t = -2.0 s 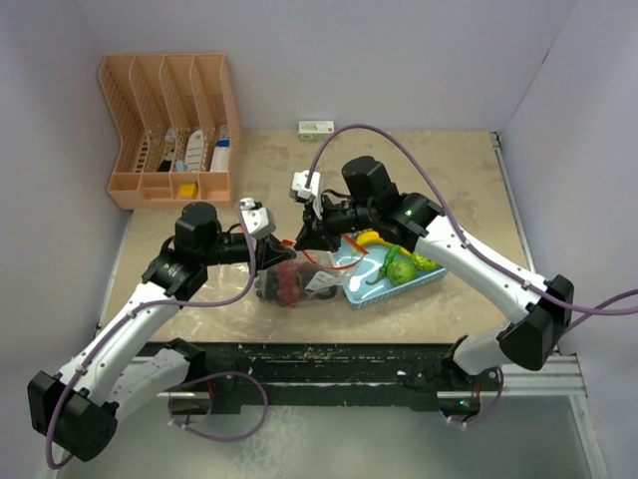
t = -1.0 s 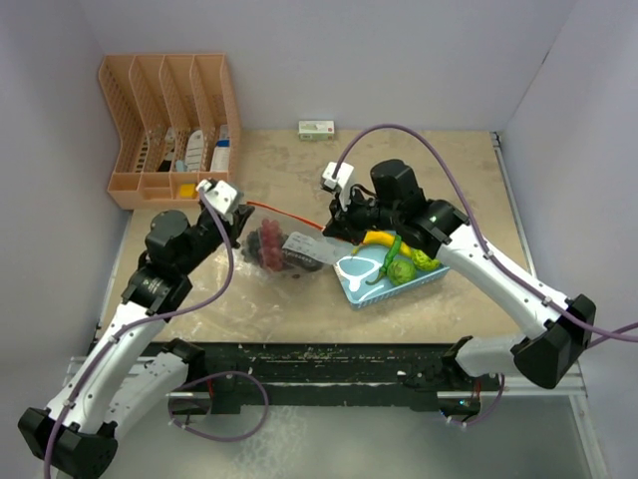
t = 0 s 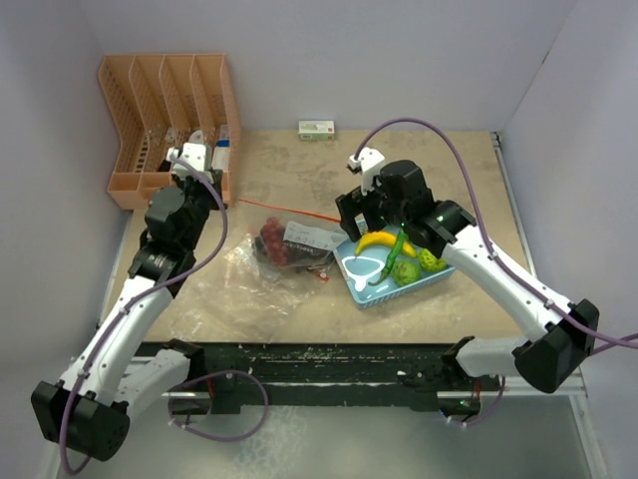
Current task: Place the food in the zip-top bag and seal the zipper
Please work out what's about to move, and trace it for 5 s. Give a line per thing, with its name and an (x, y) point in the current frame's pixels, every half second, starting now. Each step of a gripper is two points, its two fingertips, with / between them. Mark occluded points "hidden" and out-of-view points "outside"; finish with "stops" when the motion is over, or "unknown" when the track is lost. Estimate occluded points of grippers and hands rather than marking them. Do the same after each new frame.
zip-top bag of grapes and dark produce: (292, 238) (292, 238) (296, 232) (297, 171) (299, 184) stops
clear zip-top bag with orange zipper: (255, 285) (255, 285) (255, 285) (255, 285) (255, 285) (255, 285) (255, 285) (256, 284) (262, 271) (267, 249) (269, 246)
robot's left gripper: (220, 169)/(220, 169) (213, 160)/(245, 166) (206, 167)/(242, 176) (208, 169)/(246, 181) (206, 176)/(244, 184) (209, 186)/(246, 191) (210, 199)/(246, 203) (213, 209)/(248, 212) (220, 211)/(254, 214) (272, 225)/(292, 216) (284, 223)/(298, 211)
robot's right gripper: (342, 223)/(372, 202) (316, 224)/(336, 200) (304, 205)/(304, 205) (286, 130)/(297, 123) (289, 203)/(308, 190) (290, 267)/(306, 258) (300, 266)/(303, 264) (302, 267)/(302, 267) (309, 247)/(309, 247) (307, 230)/(307, 230) (301, 228)/(301, 228)

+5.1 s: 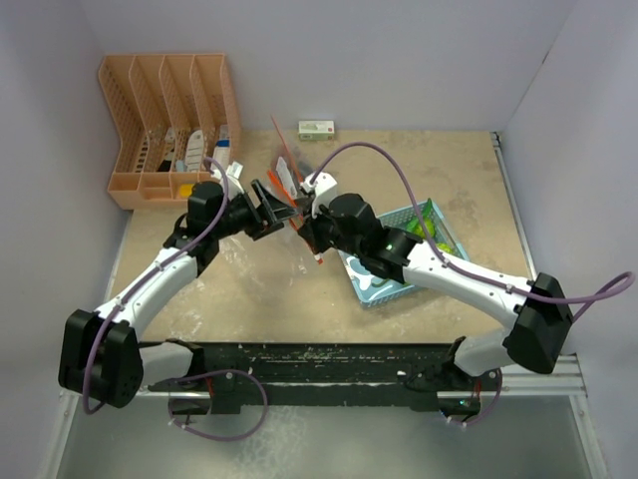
clear zip-top bag with orange zipper: (269, 245) (269, 246) (268, 247) (266, 247) (265, 242) (271, 241) (279, 238) (278, 232) (267, 231) (264, 241) (264, 243)
robot's left gripper: (284, 222)/(298, 211) (289, 216)/(293, 213) (293, 218)/(293, 218) (290, 220)/(290, 220) (285, 219)/(285, 219) (287, 218)/(287, 218) (263, 205)/(263, 205) (246, 214)/(246, 214) (238, 200)/(238, 200) (254, 225)/(254, 225) (266, 217)/(266, 217)
robot's right gripper: (299, 230)/(299, 230) (292, 238)/(292, 238) (291, 241)/(291, 241) (289, 244)/(313, 227) (293, 225)/(318, 215) (289, 235)/(309, 227) (330, 222)/(330, 222) (321, 209)/(321, 209) (293, 225)/(317, 219) (328, 207)/(366, 206) (395, 205)/(422, 214)

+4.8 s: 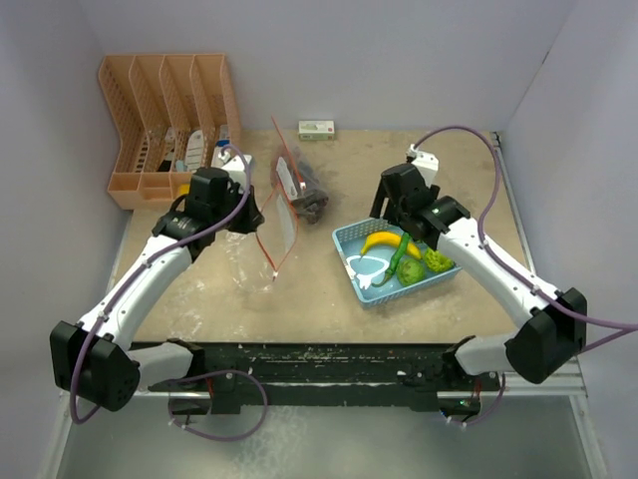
round green fruit: (410, 272) (410, 272) (409, 273) (400, 277) (365, 250) (310, 213) (281, 220) (283, 228) (265, 246) stops
robot's right gripper: (380, 207)/(410, 214) (403, 227)/(427, 236) (394, 253)/(425, 264) (393, 268)/(411, 275) (386, 231)/(405, 238) (299, 198)/(316, 199) (266, 211)/(282, 212) (274, 214)/(293, 215) (270, 212)/(300, 213) (365, 208)/(398, 220) (425, 231)/(458, 248)

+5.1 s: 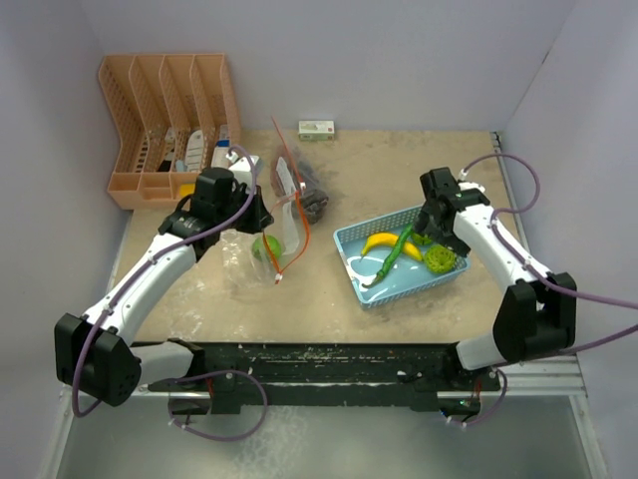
clear zip-top bag with orange zipper: (265, 244) (265, 244) (265, 244) (265, 244) (265, 244) (271, 242) (277, 240) stops
round green fruit: (266, 249) (266, 249) (266, 249) (266, 249) (266, 249) (269, 246) (264, 248) (252, 255) stops
bumpy green custard apple: (439, 259) (438, 256) (437, 252) (422, 235) (326, 206) (286, 223) (282, 232) (275, 243) stops
long green chili pepper: (397, 249) (397, 248) (398, 247) (398, 246) (398, 246) (398, 246) (398, 246) (398, 246) (398, 246) (401, 244) (404, 234)
robot's right gripper: (426, 236)/(459, 252) (422, 249)/(454, 263) (421, 252)/(447, 264) (427, 231)/(451, 242) (307, 209)/(329, 209) (276, 236)/(297, 233) (271, 232)/(302, 227) (314, 214)/(350, 212) (397, 217)/(428, 230) (405, 237)/(406, 238) (415, 213)/(416, 214)

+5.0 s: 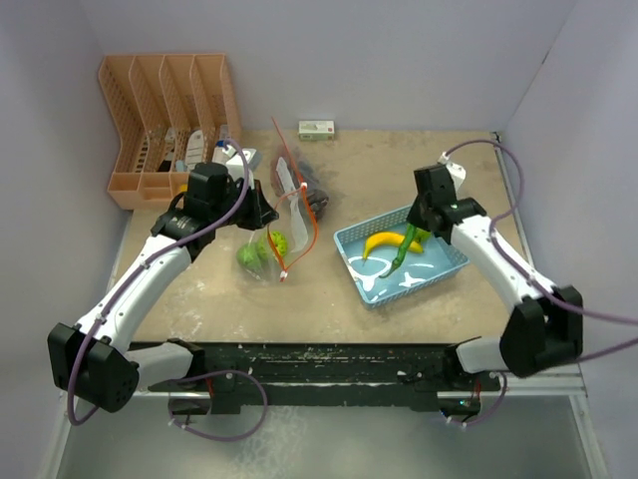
round green fruit: (251, 256) (251, 256) (251, 256) (252, 256) (269, 252) stops
bumpy green custard apple: (273, 244) (273, 244) (273, 245) (273, 245) (285, 239) stops
long green chili pepper: (409, 237) (344, 188) (317, 185) (296, 207) (288, 216) (285, 224) (281, 225) stops
yellow banana: (393, 241) (393, 241) (393, 241) (393, 241) (393, 241) (393, 241) hidden (393, 241) (393, 241) (396, 239) (380, 219)
robot's right gripper: (415, 218)/(416, 219) (345, 177)/(347, 177) (312, 171)/(313, 171) (291, 202)/(292, 202) (281, 219)/(283, 219) (281, 224)/(310, 219) (362, 184)/(391, 193) (370, 234)/(395, 243) (367, 236)/(390, 247) (377, 249)/(384, 253) (371, 242)/(376, 244)

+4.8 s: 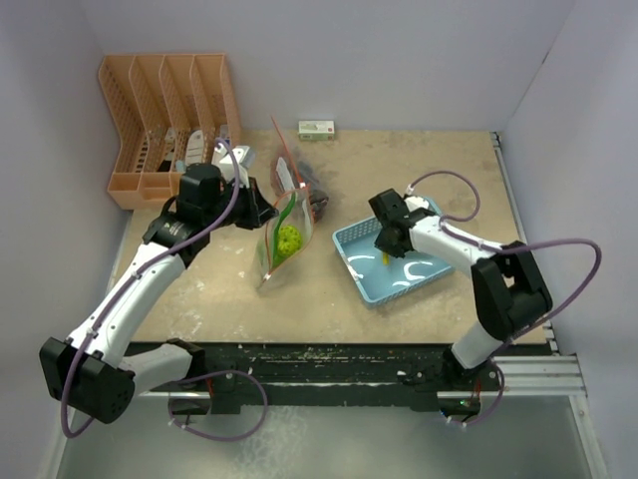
small bumpy lime-green fruit: hidden (417, 223) (417, 223) (417, 223) (417, 223) (417, 223) (416, 223) (416, 224) (418, 226) (378, 211) (312, 201)
yellow banana: (399, 236) (352, 195) (311, 170) (299, 199) (287, 227) (282, 250) (280, 253) stops
robot's right gripper: (384, 249)/(387, 251) (329, 214)/(336, 214) (285, 196)/(291, 194) (273, 219)/(279, 217) (276, 238)/(293, 233) (293, 222)/(322, 215) (391, 213)/(418, 223) (405, 219)/(435, 232) (410, 222)/(426, 229) (379, 206)/(397, 212) (299, 207)/(316, 204)

